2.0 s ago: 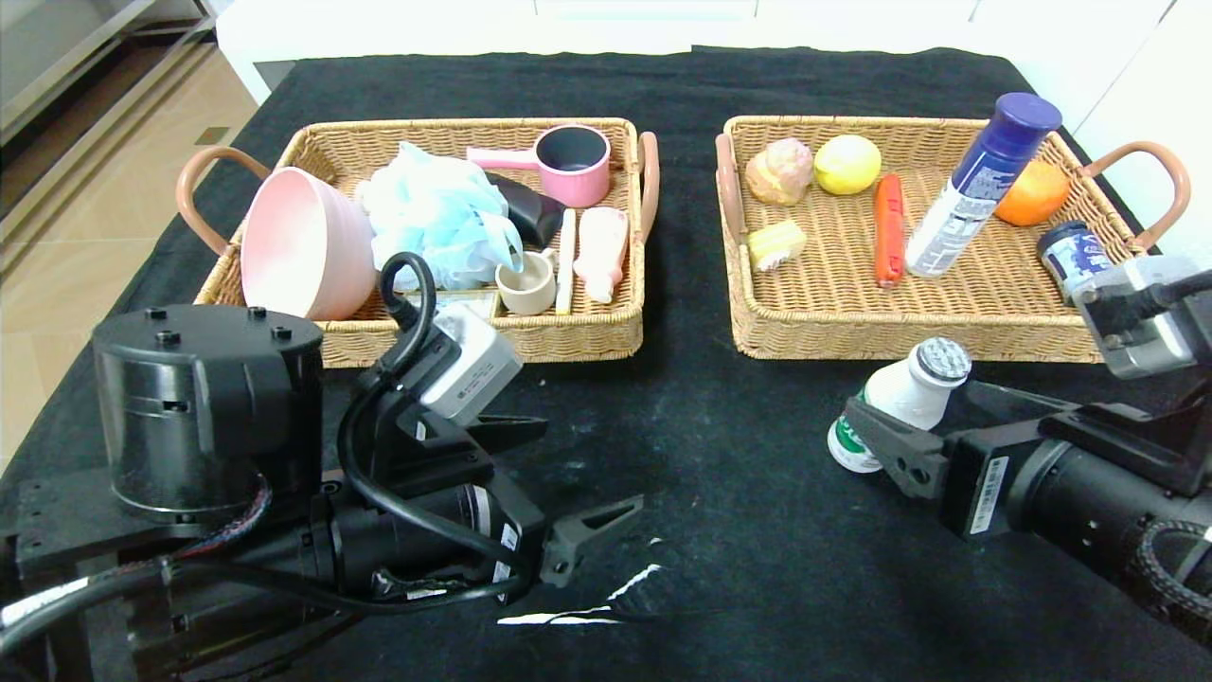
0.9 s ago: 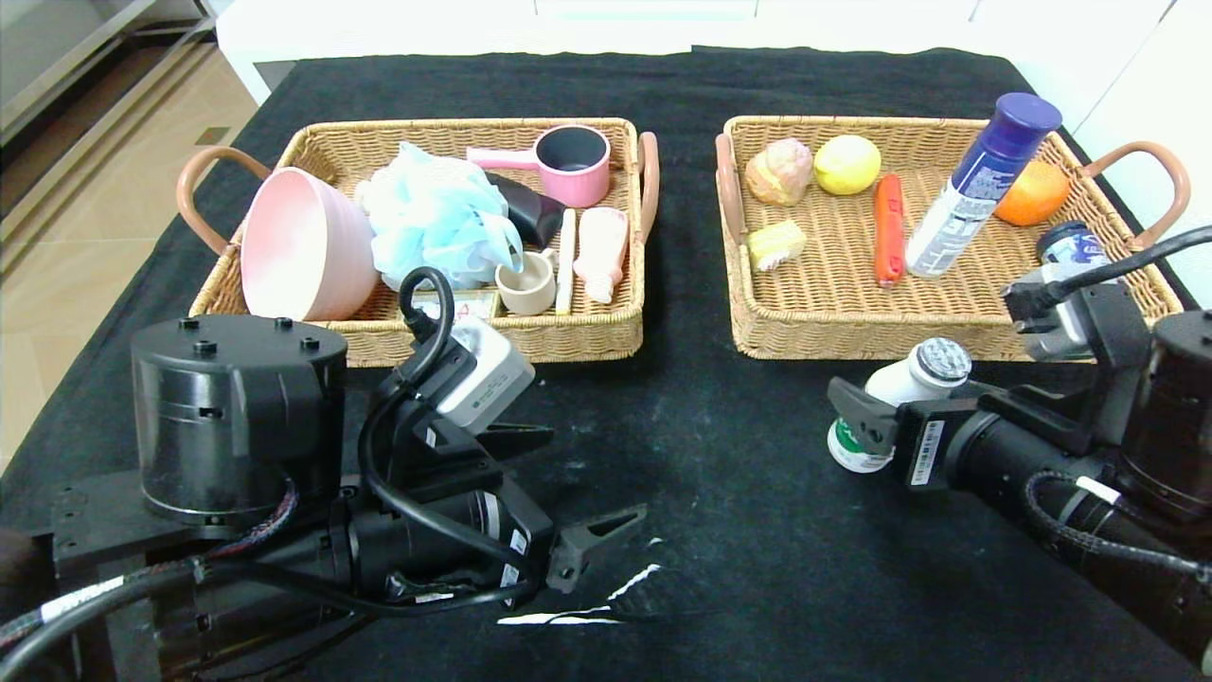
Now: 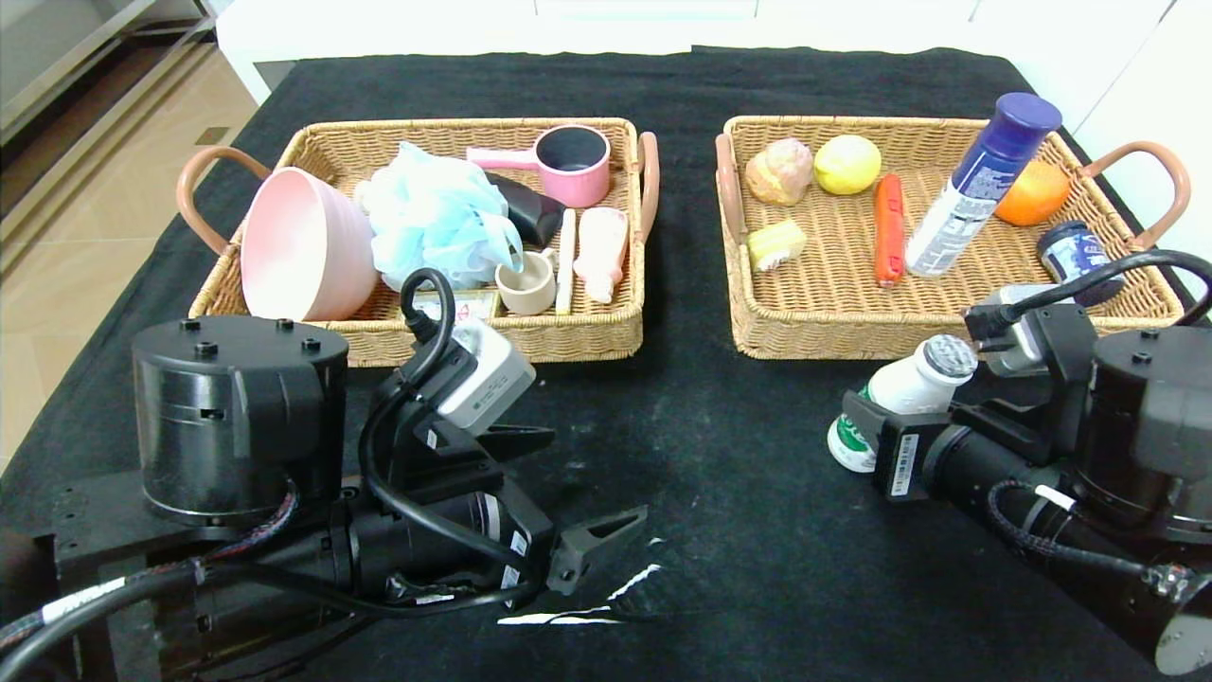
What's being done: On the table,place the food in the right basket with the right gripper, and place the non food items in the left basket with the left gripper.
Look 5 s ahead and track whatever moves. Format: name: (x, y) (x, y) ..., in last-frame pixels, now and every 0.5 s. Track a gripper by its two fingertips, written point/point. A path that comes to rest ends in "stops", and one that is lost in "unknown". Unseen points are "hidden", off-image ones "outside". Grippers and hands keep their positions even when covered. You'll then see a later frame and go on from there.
white drink bottle with green label: (900, 405) (900, 405) (900, 405) (952, 362) (1002, 308) (1027, 238) (978, 205) (930, 184) (899, 201) (879, 203) (857, 205)
right gripper: (845, 396)/(898, 383) (845, 396)/(898, 383) (845, 396)/(898, 383) (884, 358)/(944, 348) (925, 306)/(988, 300) (953, 231)/(1013, 227) (916, 200)/(971, 197) (879, 183)/(930, 180) (852, 205)/(899, 199) (837, 207)/(885, 201) (834, 220)/(900, 212)

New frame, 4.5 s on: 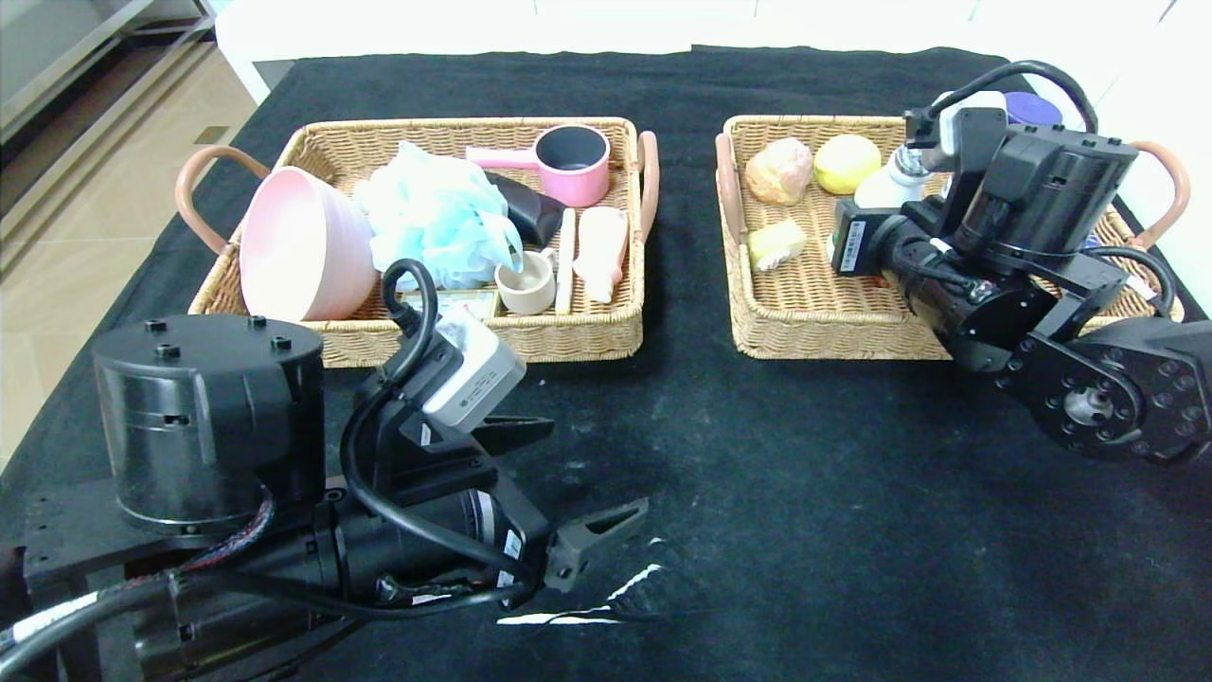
white drink bottle with green label: (881, 203) (859, 205) (836, 207) stops
left gripper: (648, 500)/(555, 422) (645, 498)/(552, 421) (643, 495)/(549, 419) (608, 477)/(512, 407) (551, 449)/(453, 388) (453, 462)/(348, 404) (247, 524)/(125, 452) outside outside outside outside
right gripper: (837, 207)/(884, 201) (834, 219)/(899, 211) (831, 232)/(914, 221) (860, 285)/(959, 262) (910, 364)/(1023, 324) (1046, 441)/(1154, 390) outside outside outside outside outside

